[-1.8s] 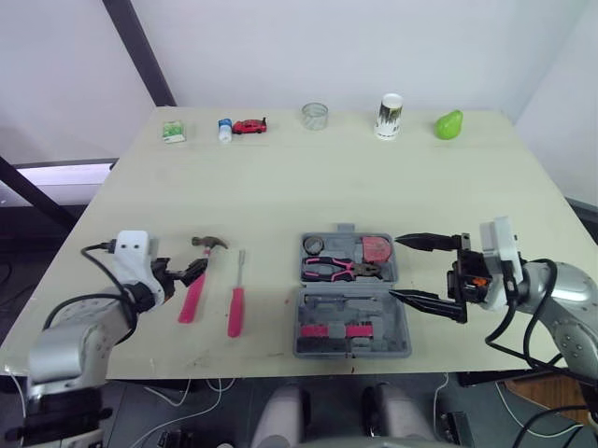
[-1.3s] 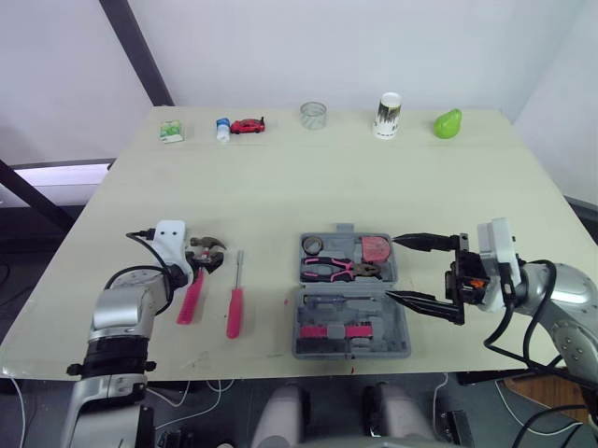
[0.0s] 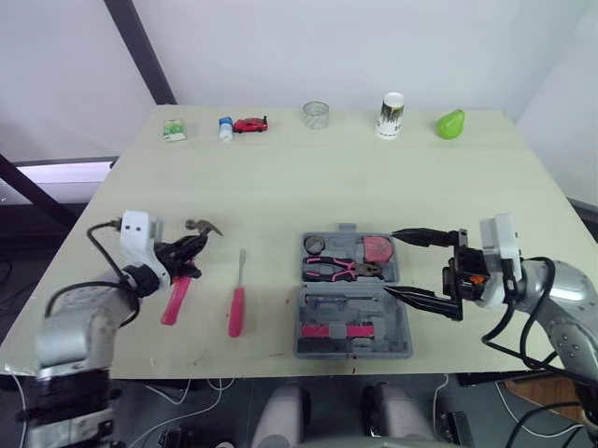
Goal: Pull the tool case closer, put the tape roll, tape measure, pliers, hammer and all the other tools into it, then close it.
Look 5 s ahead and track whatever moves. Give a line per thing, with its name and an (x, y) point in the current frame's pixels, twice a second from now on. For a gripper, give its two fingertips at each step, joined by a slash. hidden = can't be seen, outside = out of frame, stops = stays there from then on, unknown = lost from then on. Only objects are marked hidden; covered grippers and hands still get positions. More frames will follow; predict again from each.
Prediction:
hammer with pink handle: (187, 271) (254, 284) (321, 297) (344, 307) (355, 315) stops
left gripper: (202, 235)/(208, 236) (283, 263)/(287, 265) (364, 290)/(366, 295) (382, 303)/(382, 308) (383, 312)/(383, 317) (383, 310)/(383, 316) (385, 307)/(386, 321) (381, 299)/(382, 309) (373, 298)/(373, 302) (364, 304)/(365, 309) (340, 308)/(344, 313)
right gripper: (391, 234)/(383, 288) (431, 251)/(424, 304) (471, 267)/(465, 320) (487, 277)/(482, 330) (497, 286)/(493, 340) (499, 283)/(494, 337) (500, 281)/(494, 334) (501, 278)/(493, 330) (498, 274)/(489, 326) (493, 271)/(482, 321) (486, 266)/(473, 312)

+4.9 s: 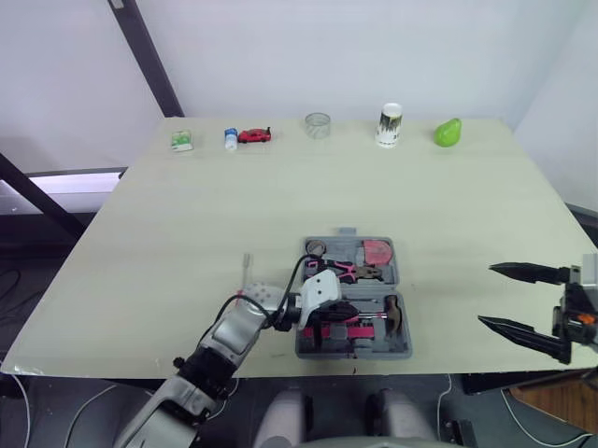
screwdriver with pink handle: (237, 297) (237, 297) (237, 297) (237, 297) (239, 297) (242, 296) (244, 295) (245, 294) (275, 278) (323, 320) (348, 343)
left gripper: (358, 309)/(358, 314) (270, 303)/(288, 309) (191, 309)/(224, 316) (179, 323)/(216, 327) (211, 293)/(245, 295) (232, 294)/(257, 293) (237, 292)/(255, 293) (242, 291)/(252, 292) (274, 271)/(284, 273) (319, 315)/(323, 326) (349, 340)/(350, 348)
right gripper: (489, 268)/(477, 317) (474, 259)/(453, 291) (477, 264)/(447, 284) (493, 289)/(471, 319) (438, 261)/(435, 311) (415, 252)/(420, 309) (411, 249)/(415, 306) (407, 245)/(411, 302) (410, 245)/(413, 302) (456, 263)/(448, 316) (483, 288)/(485, 345)

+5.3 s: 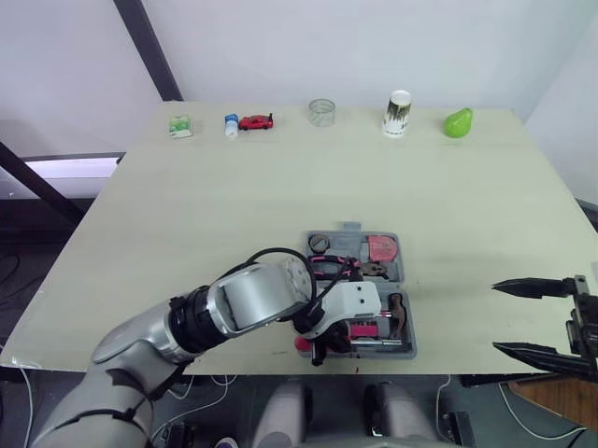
left gripper: (349, 340)/(350, 348) (358, 343)/(359, 352) (358, 343)/(359, 352) (363, 336)/(361, 363) (362, 329)/(361, 352) (356, 326)/(358, 333) (345, 324)/(346, 329) (318, 278)/(320, 281) (276, 248)/(281, 250) (280, 263)/(284, 265) (285, 278)/(288, 280)
right gripper: (491, 287)/(492, 343) (491, 294)/(490, 352) (496, 301)/(498, 363) (490, 299)/(494, 364) (485, 296)/(488, 361) (481, 292)/(483, 355) (473, 282)/(471, 341) (441, 253)/(421, 290) (421, 221)/(393, 238) (420, 243)/(402, 255) (419, 264)/(411, 272)

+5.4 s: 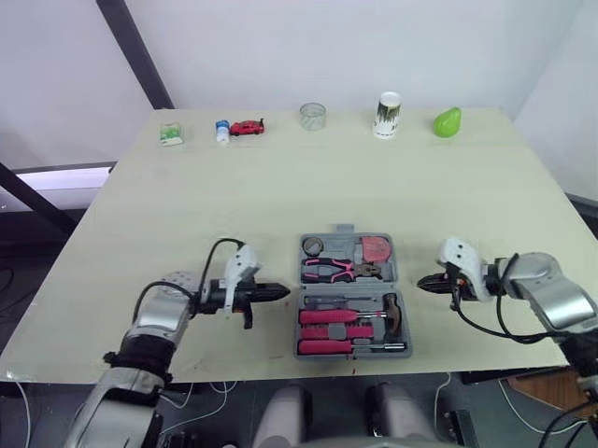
hammer with pink handle: (352, 315) (353, 317) (353, 319) (353, 322) (351, 327) stops
screwdriver with pink handle: (354, 345) (354, 348) (353, 351) (353, 355) (351, 360) stops
grey plastic tool case: (352, 295) (353, 297) (354, 300) (355, 302) (353, 306) stops
left gripper: (289, 289)/(291, 292) (295, 290)/(297, 293) (301, 291)/(303, 294) (306, 293)/(307, 295) (306, 295)/(306, 298) (304, 297)/(305, 300) (302, 299)/(303, 301) (272, 291)/(281, 302) (243, 284)/(259, 303) (234, 282)/(252, 305) (305, 304)/(306, 309)
right gripper: (418, 282)/(418, 286) (410, 285)/(410, 288) (402, 287)/(402, 290) (395, 290)/(395, 293) (394, 295)/(394, 298) (392, 296)/(392, 299) (391, 297)/(391, 300) (427, 288)/(420, 301) (463, 279)/(450, 302) (480, 271)/(462, 300) (418, 266)/(403, 281)

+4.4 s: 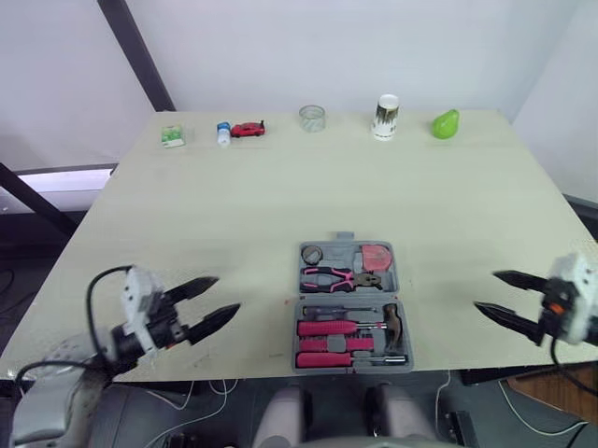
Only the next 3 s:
grey plastic tool case: (350, 308) (350, 308) (350, 308) (347, 304) (347, 313) (348, 325) (349, 337)
left gripper: (220, 278)/(241, 304) (290, 300)/(295, 308) (312, 323)/(312, 328) (311, 330)/(311, 335) (284, 317)/(290, 328) (252, 301)/(264, 318) (220, 285)/(238, 309)
right gripper: (492, 273)/(474, 303) (430, 267)/(415, 285) (383, 270)/(380, 276) (372, 256)/(372, 260) (403, 261)/(400, 275) (441, 270)/(434, 298) (479, 280)/(469, 321)

